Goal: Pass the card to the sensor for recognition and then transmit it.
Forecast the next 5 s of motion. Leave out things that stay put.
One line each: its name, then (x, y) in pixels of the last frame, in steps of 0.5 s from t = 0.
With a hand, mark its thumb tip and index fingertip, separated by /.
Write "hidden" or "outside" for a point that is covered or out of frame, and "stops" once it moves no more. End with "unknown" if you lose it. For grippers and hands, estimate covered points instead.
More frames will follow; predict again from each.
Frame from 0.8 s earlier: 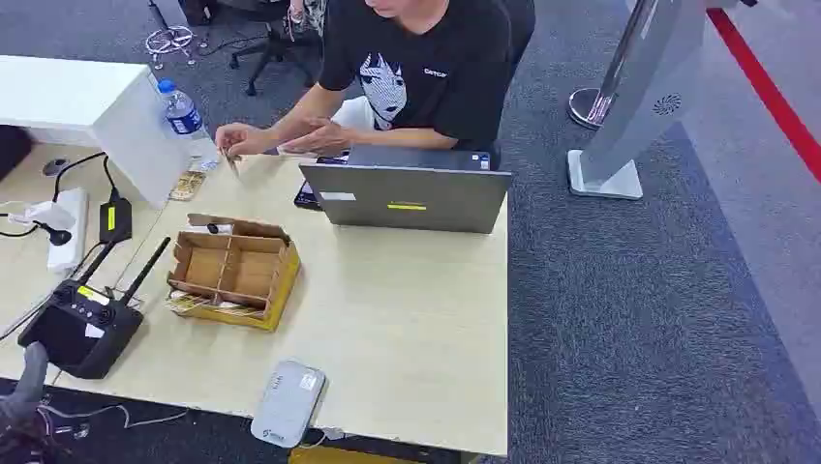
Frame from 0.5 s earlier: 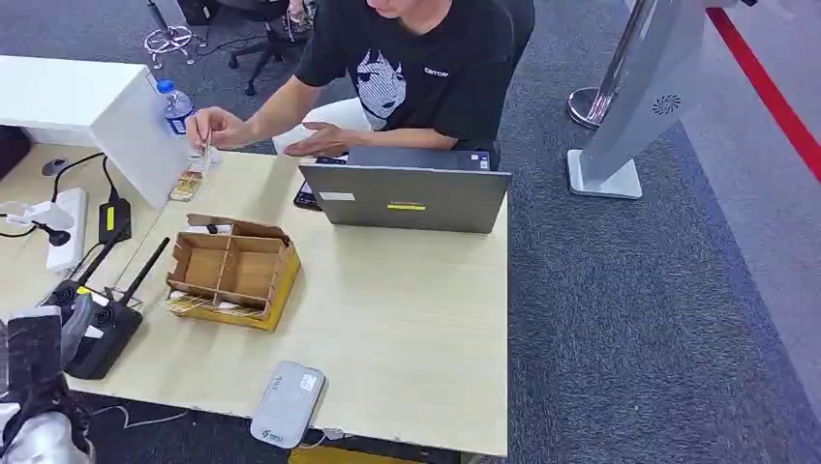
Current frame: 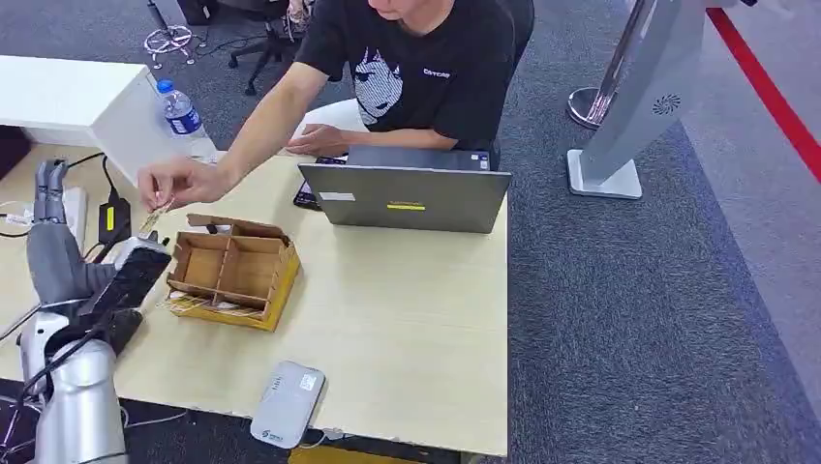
yellow patterned card: (153, 220) (176, 179) (200, 138) (305, 267) (301, 360) (277, 378) (272, 389) (293, 369) (267, 261) (240, 223) (211, 195)
gray robot hand: (130, 264)/(60, 162) (162, 204)/(126, 145) (195, 145)/(191, 129) (298, 277)/(299, 260) (293, 372)/(300, 353) (270, 386)/(278, 370) (267, 395)/(275, 378) (287, 377)/(296, 359) (263, 269)/(267, 253) (243, 227)/(241, 213) (214, 202)/(210, 186)
human hand on the left: (168, 208)/(155, 209) (181, 165)/(164, 162) (194, 122)/(172, 114) (242, 188)/(235, 192) (236, 197)/(228, 203) (234, 197)/(227, 203) (232, 197)/(225, 202) (230, 195)/(223, 200) (222, 186)/(215, 190) (220, 191)/(220, 212) (205, 176)/(204, 195)
human hand on the right: (304, 129)/(286, 146) (303, 129)/(285, 145) (301, 129)/(283, 144) (295, 133)/(291, 140) (291, 132)/(294, 140) (296, 126)/(296, 142) (297, 122)/(296, 142) (295, 122)/(296, 142) (298, 135)/(290, 146) (307, 131)/(292, 132) (310, 131)/(294, 129)

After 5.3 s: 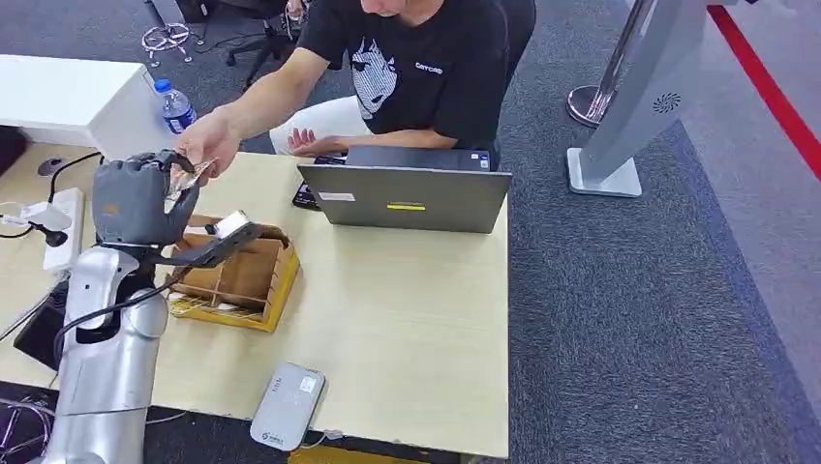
yellow patterned card: (192, 177) (253, 164) (260, 176) (266, 187) (272, 196) stops
yellow patterned card: (187, 304) (187, 304) hidden hidden hidden hidden hidden hidden hidden (219, 225) (203, 165)
gray robot hand: (195, 186)/(190, 168) (235, 223)/(204, 142) (232, 269)/(220, 193) (229, 316)/(236, 243) (226, 351)/(248, 283) (223, 346)/(242, 279) (233, 335)/(249, 275) (236, 310)/(247, 267) (236, 283)/(241, 258) (222, 230)/(223, 216) (198, 171)/(199, 157)
human hand on the left: (194, 163)/(190, 178) (249, 164)/(242, 172) (256, 171)/(248, 180) (264, 179)/(253, 187) (269, 185)/(258, 194) (268, 185)/(259, 194) (268, 184)/(259, 194) (268, 183)/(258, 194) (267, 183)/(256, 194) (237, 168)/(230, 182) (193, 148)/(192, 164)

